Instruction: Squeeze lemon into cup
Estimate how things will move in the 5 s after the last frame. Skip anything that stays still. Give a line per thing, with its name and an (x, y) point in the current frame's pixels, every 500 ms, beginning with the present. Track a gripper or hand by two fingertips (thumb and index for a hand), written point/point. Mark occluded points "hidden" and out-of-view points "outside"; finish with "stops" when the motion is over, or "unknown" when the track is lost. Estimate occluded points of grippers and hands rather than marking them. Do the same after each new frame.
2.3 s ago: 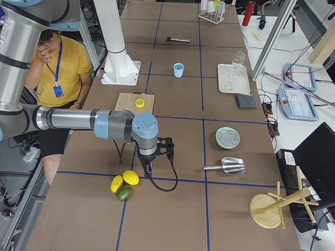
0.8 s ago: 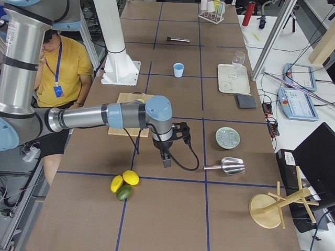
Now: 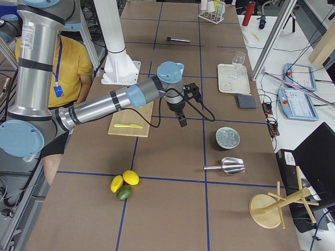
robot's right gripper: (176, 111)/(183, 126) (173, 95)/(175, 107) (159, 88)/(159, 99) (145, 88)/(144, 98) (140, 93)/(139, 103) (139, 98)/(138, 108) (139, 97)/(138, 107) (139, 97)/(138, 107) (140, 97)/(139, 107) (141, 99)/(141, 108) (142, 101)/(142, 109)

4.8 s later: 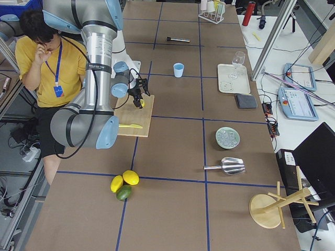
lemon slice: (141, 103) (141, 103) (141, 102) (142, 100) (144, 93) (150, 83) (159, 73) (166, 67) (171, 65) (177, 63) hidden
lemon slice: (140, 104) (141, 104) (141, 102) (141, 100) (143, 93) (150, 84) (159, 74) (165, 71) (171, 76) (176, 80) (177, 82)
lemon slice: (141, 102) (142, 103) (142, 102) (142, 100) (144, 92) (153, 93) (163, 96) (167, 97) stops
hand on the left: (45, 48)/(40, 44) (45, 49)/(40, 45) (47, 49)/(43, 45) (48, 48)/(44, 44) (40, 47)/(33, 43) (51, 67)/(48, 66) (68, 92)/(70, 96) (76, 104)/(80, 111) stops
robot's right gripper: (142, 100)/(141, 108) (142, 101)/(142, 109) (142, 101)/(142, 108) (142, 98)/(142, 105) (144, 90)/(144, 97) (148, 84)/(148, 91) (160, 74)/(159, 77) (172, 65)/(172, 68) (180, 61)/(180, 63) (181, 62)/(180, 65) (180, 57)/(179, 64)

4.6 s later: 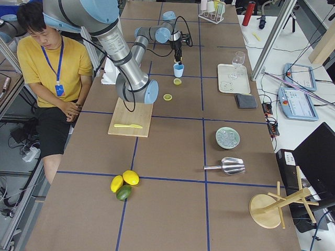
robot's left gripper: outside outside outside outside outside outside outside (203, 4)/(197, 8) (194, 19)/(190, 23) (190, 32)/(188, 37) (189, 37)/(187, 42)
robot's right gripper: (181, 61)/(180, 65) (180, 57)/(179, 64) (181, 57)/(181, 64) (185, 62)/(187, 70) (193, 86)/(198, 95) (189, 117)/(193, 129) (184, 126)/(186, 141) (181, 129)/(184, 144) (180, 131)/(182, 146) stops

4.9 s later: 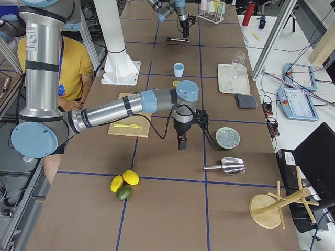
steel muddler with black tip: (178, 40) (178, 40) (179, 40) (179, 39) (179, 39) (183, 38) (188, 38) (191, 39) (188, 46) (185, 53) (183, 57)
robot's left gripper: (189, 37)/(187, 42) (189, 39)/(187, 43) (188, 40)/(187, 44) (188, 42)/(187, 44) (188, 41)/(188, 43) (197, 38)/(195, 40) (201, 33)/(199, 34) (199, 34)/(195, 35) (190, 42)/(187, 43) (191, 45)/(187, 46) (189, 54)/(186, 55)

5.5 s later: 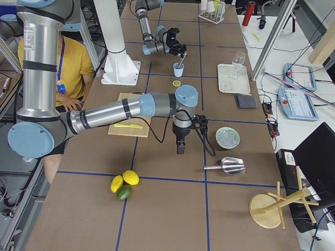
steel muddler with black tip: (182, 61) (186, 54) (189, 46) (193, 38) (191, 36) (188, 35) (185, 33) (182, 37) stops
robot's left gripper: (187, 56)/(184, 57) (194, 44)/(190, 46) (201, 39)/(197, 41) (203, 41)/(200, 43) (200, 34)/(198, 36) (196, 31)/(195, 34) (194, 33)/(194, 35) (191, 38)/(191, 40) (191, 37)/(190, 41) (193, 30)/(190, 37) (198, 11)/(193, 17)

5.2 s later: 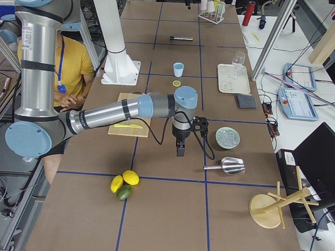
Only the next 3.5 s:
hand on the right: (69, 104)/(61, 110) (69, 104)/(61, 110) (69, 103)/(61, 109) (69, 103)/(61, 108) (69, 102)/(62, 108) (69, 102)/(62, 107) (70, 99)/(64, 105) (71, 97)/(66, 103)
robot's left gripper: (194, 5)/(190, 10) outside/(182, 3) outside outside stops

